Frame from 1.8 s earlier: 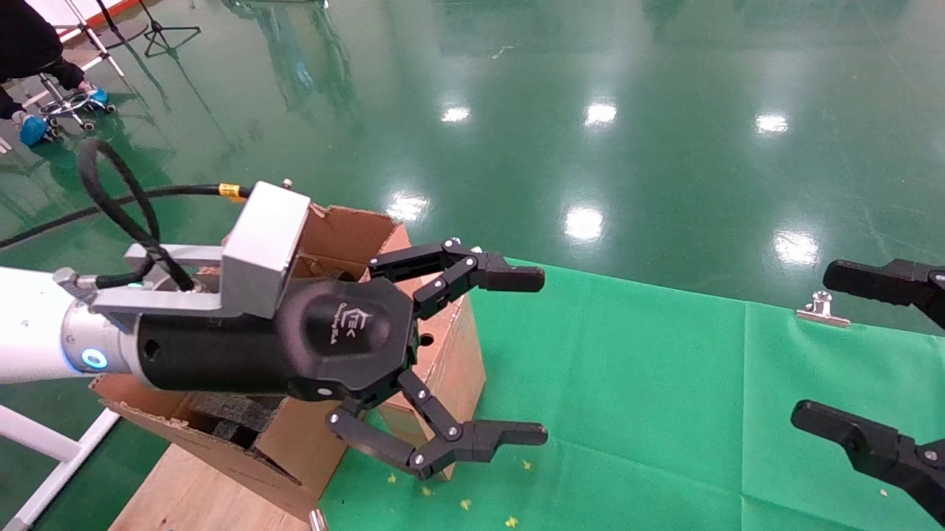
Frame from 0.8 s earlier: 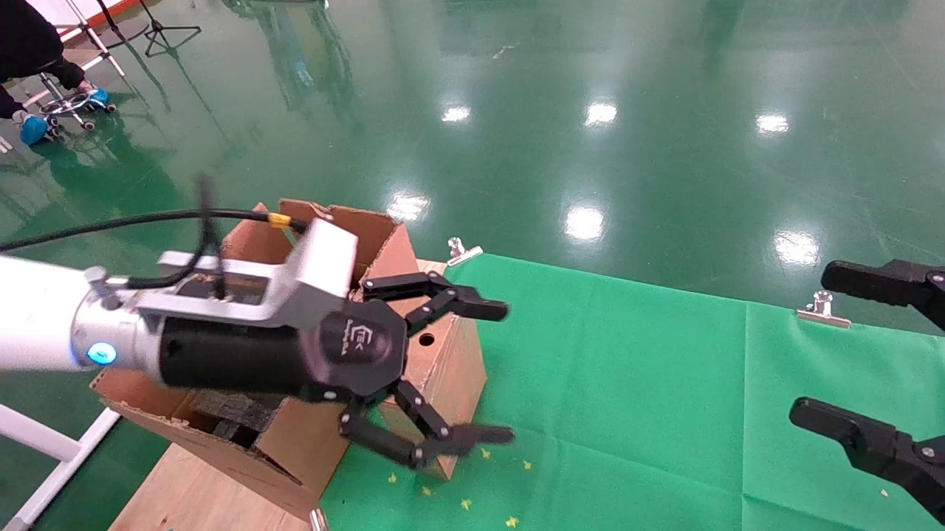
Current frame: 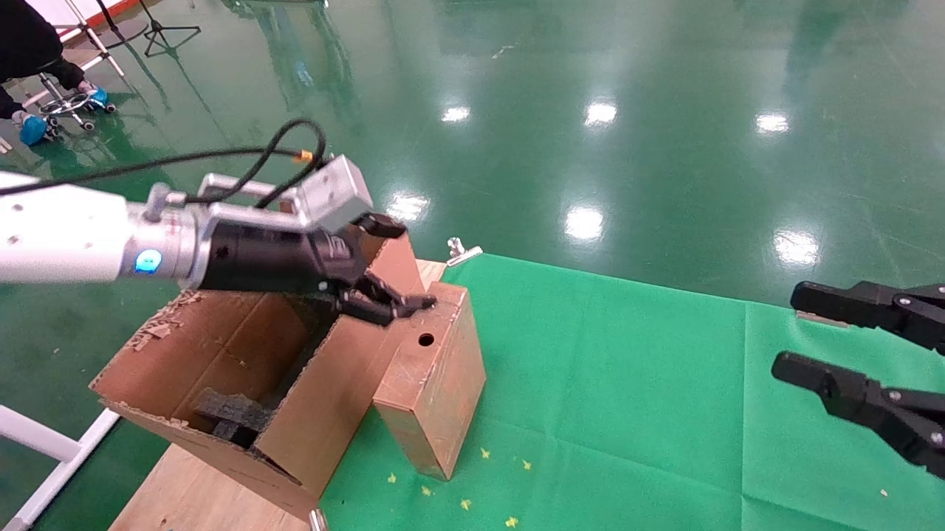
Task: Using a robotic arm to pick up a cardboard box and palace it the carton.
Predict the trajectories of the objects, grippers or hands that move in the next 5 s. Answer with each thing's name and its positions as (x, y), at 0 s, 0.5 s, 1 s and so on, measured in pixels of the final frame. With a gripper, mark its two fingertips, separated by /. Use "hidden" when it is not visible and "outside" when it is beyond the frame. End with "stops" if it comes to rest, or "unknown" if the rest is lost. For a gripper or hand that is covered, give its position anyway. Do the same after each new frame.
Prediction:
small brown cardboard box: (431, 381) (431, 381) (431, 381) (431, 381) (431, 381) (426, 382) (385, 193) (250, 223) (219, 289) (221, 331) (225, 340)
robot's left gripper: (438, 304)/(419, 244) (448, 294)/(413, 254) (467, 337)/(427, 302) (467, 352)/(428, 316) (467, 348)/(432, 316) (464, 335)/(441, 314) (428, 177)/(414, 163) (290, 172)/(276, 158) (230, 261)/(216, 251) (236, 303)/(223, 295) (233, 314)/(220, 306)
robot's right gripper: outside (938, 383)/outside (939, 370)/(941, 363) (939, 370)/(941, 362) (939, 382)/outside outside outside outside stops

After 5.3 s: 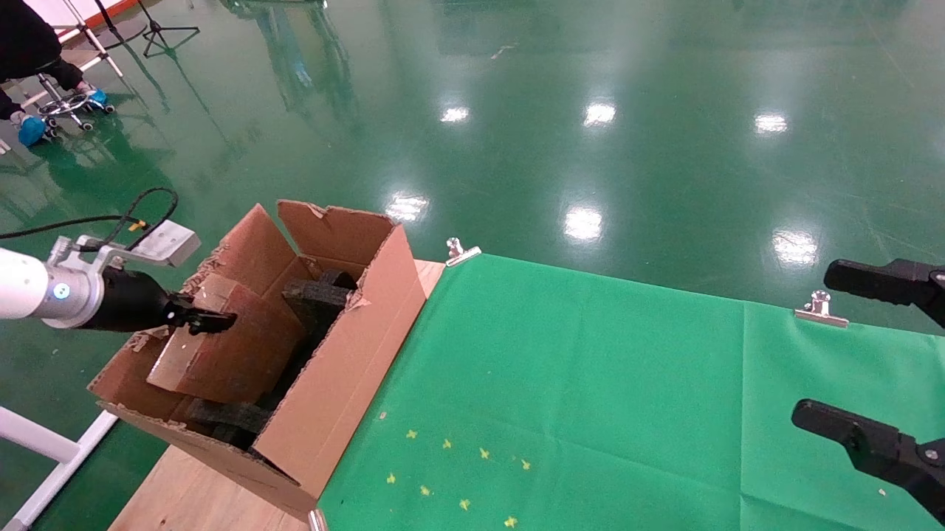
small brown cardboard box: (226, 341) (271, 362) (281, 375) stops
robot's left gripper: (233, 315)/(219, 307) (260, 288)/(236, 272) (301, 243)/(267, 213) (331, 253)/(298, 219) (396, 275)/(371, 231) (463, 312)/(445, 249) (521, 376)/(514, 275) (541, 433)/(543, 296) (539, 426)/(540, 294) stops

